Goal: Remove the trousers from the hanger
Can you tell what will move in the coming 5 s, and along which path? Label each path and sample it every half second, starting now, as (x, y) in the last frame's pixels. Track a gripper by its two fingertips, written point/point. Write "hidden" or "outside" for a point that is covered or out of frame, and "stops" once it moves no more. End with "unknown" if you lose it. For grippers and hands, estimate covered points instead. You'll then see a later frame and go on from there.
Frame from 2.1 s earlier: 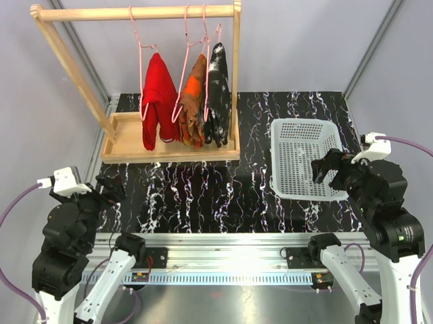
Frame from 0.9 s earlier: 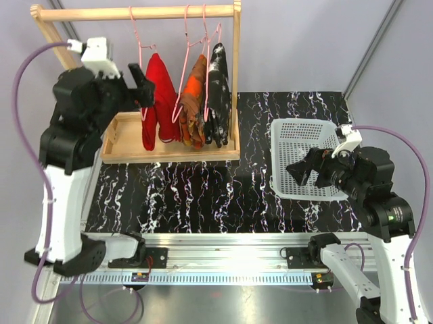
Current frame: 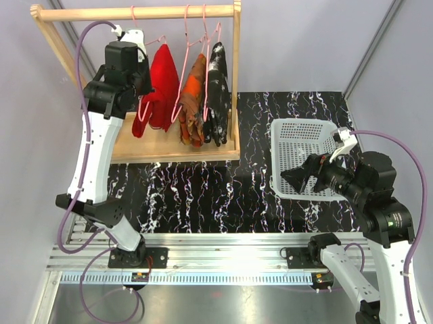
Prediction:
red trousers: (158, 93) (156, 107) (150, 96) (153, 89) (130, 125) (121, 145) (134, 148) (131, 143) (134, 140) (140, 133) (172, 113)
pink wire hanger: (147, 65) (139, 68) (136, 60) (128, 62) (105, 99) (91, 124) (104, 126) (100, 121) (101, 127) (102, 135) (107, 140)
robot's left gripper: (145, 82)/(145, 82) (136, 77)/(136, 77) (137, 66)/(137, 66) (123, 71)/(123, 71) (101, 116)/(101, 116) (98, 135)/(98, 134) (111, 134)/(111, 134) (107, 131)/(107, 131) (106, 146)/(106, 146) (102, 159)/(103, 159) (109, 168)/(109, 168)
robot's right gripper: (282, 172)/(302, 166) (284, 163)/(304, 158) (285, 154)/(305, 151) (250, 130)/(269, 120) (167, 160)/(188, 132) (135, 178)/(155, 154) (127, 164)/(149, 143) (128, 151)/(132, 145) (137, 142)/(139, 139) (141, 103)/(144, 100) (169, 87)/(173, 83)

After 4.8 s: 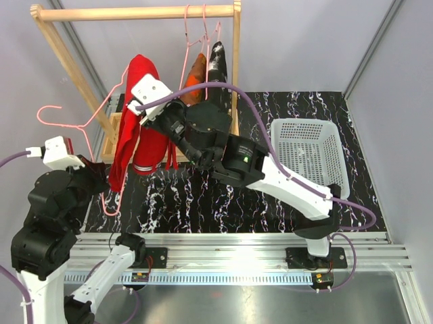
red trousers: (143, 123) (205, 103) (258, 113) (303, 132) (342, 150) (349, 165) (322, 169) (314, 161) (302, 144) (308, 140) (312, 139)
pink wire hanger: (103, 137) (112, 144) (104, 147) (109, 148) (118, 149) (129, 151) (131, 153) stops
white plastic basket: (309, 159) (309, 159) (309, 159) (309, 159) (309, 159) (309, 159) (301, 164) (291, 158) (286, 155) stops
robot's left gripper: (103, 163)/(103, 163) (106, 169)/(107, 169) (100, 170)/(100, 170) (102, 171)/(102, 171) (113, 173)/(113, 173) (123, 173)/(124, 173) (127, 175)/(127, 175) (127, 175)/(127, 175) stops
robot's right gripper: (148, 94)/(152, 90) (220, 68)/(226, 64) (282, 81)/(287, 79) (329, 113)/(334, 112) (363, 124)/(367, 124) (361, 144)/(365, 143) (314, 146)/(317, 145) (315, 136)/(318, 135) (312, 118)/(315, 116) (310, 113)/(313, 111) (348, 118)/(352, 117)

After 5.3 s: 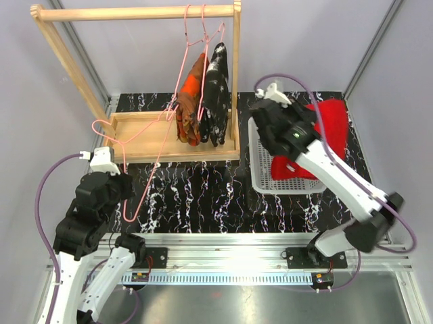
red trousers: (312, 142) (280, 149) (296, 148) (308, 164) (286, 162) (284, 157) (282, 159) stops
pink wire hanger: (135, 155) (135, 155) (135, 155) (135, 155) (135, 155) (135, 155) (135, 155) (132, 152) (125, 147) (116, 142) (109, 131)
robot's left gripper: (131, 176)/(131, 176) (130, 177)/(131, 177) (131, 177)/(131, 177) (131, 177)/(131, 177) (130, 177)/(131, 177) (130, 177)/(131, 177) (131, 177)/(131, 177) (132, 177)/(132, 177) (120, 170)/(120, 170) (115, 169)/(115, 169) (103, 156)/(103, 156)
robot's right gripper: (316, 115)/(319, 113) (285, 127)/(288, 126) (319, 122)/(322, 121) (323, 136)/(327, 135) (289, 137)/(292, 135) (275, 140)/(278, 139) (265, 140)/(288, 138) (256, 150)/(275, 150) (260, 162)/(277, 162) (273, 136)/(294, 140) (286, 175)/(301, 181)

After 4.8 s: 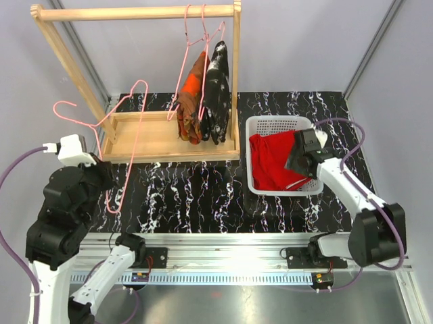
pink wire hanger: (111, 137) (107, 121) (108, 82) (89, 41) (90, 38) (87, 45) (81, 54) (84, 57) (90, 60) (81, 62) (87, 62)
pink wire hanger: (186, 62) (186, 62) (186, 62) (186, 62) (186, 62) (186, 62) (186, 62) (186, 62) (186, 62) (185, 61) (170, 61)
robot's left gripper: (109, 162)/(109, 162) (104, 147)/(104, 147) (105, 117)/(105, 117) (87, 80)/(87, 80) (85, 68)/(86, 68) (88, 77)/(101, 76) (78, 78)/(109, 69) (133, 86)/(158, 87) (162, 92)/(182, 94) (177, 84)/(182, 84) (168, 85)/(168, 85)
robot's right gripper: (290, 168)/(306, 173) (284, 169)/(302, 176) (306, 140)/(331, 144) (290, 157)/(313, 156) (285, 162)/(306, 161) (284, 163)/(304, 161) (295, 157)/(319, 156) (295, 162)/(318, 159) (291, 170)/(312, 165) (290, 174)/(310, 167) (288, 177)/(307, 168)

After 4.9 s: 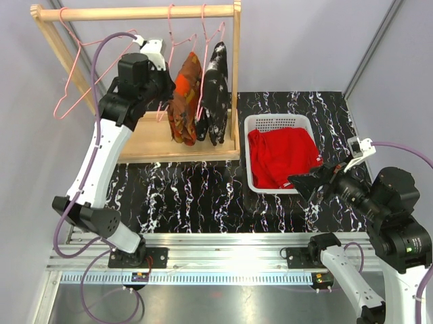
orange camouflage trousers: (185, 100) (176, 96) (159, 110) (150, 123) (146, 128) (145, 124) (143, 118) (145, 115) (149, 116) (154, 112) (161, 125)
pink wire hanger: (175, 62) (158, 60) (132, 75) (123, 87) (119, 91) (116, 87) (111, 82) (110, 78) (117, 78) (125, 79) (131, 101)
robot's left gripper: (173, 85)/(173, 85) (161, 76)/(161, 76) (142, 96)/(142, 96) (135, 114)/(135, 114) (138, 111)/(138, 111) (138, 108)/(138, 108) (135, 106)/(135, 106) (134, 100)/(134, 100) (138, 100)/(138, 100) (145, 99)/(145, 99) (145, 121)/(145, 121)
robot's right gripper: (289, 176)/(309, 168) (281, 168)/(296, 157) (237, 132)/(253, 117) (164, 165)/(184, 141) (151, 160)/(173, 138) (147, 155)/(169, 134) (149, 140)/(172, 123) (153, 138)/(175, 118) (143, 127)/(165, 108) (145, 112)/(146, 111) (157, 113)/(158, 112)

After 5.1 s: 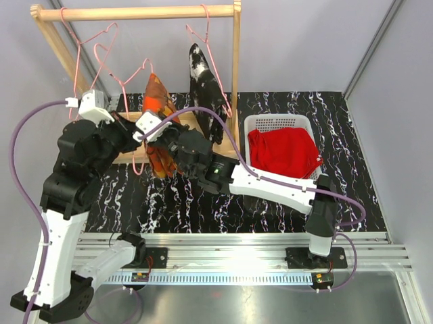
orange camouflage trousers: (162, 128) (176, 112) (235, 98) (273, 115) (300, 140) (303, 148) (299, 151) (295, 152) (285, 152) (283, 153) (281, 153)
pink wire hanger: (132, 105) (141, 123) (140, 129) (140, 131) stops
robot's left gripper: (144, 125)/(144, 125) (144, 144)/(144, 144) (139, 152)/(139, 152) (137, 152)/(137, 152) (140, 152)/(140, 152) stops
robot's right gripper: (158, 112)/(159, 111) (178, 62)/(179, 61) (243, 17)/(245, 17) (317, 68)/(319, 68) (328, 106)/(329, 106) (320, 131)/(321, 131) (300, 137)/(301, 137) (282, 129)/(283, 128) (271, 123)/(272, 123) (259, 138)/(277, 125) (269, 137)/(292, 134)

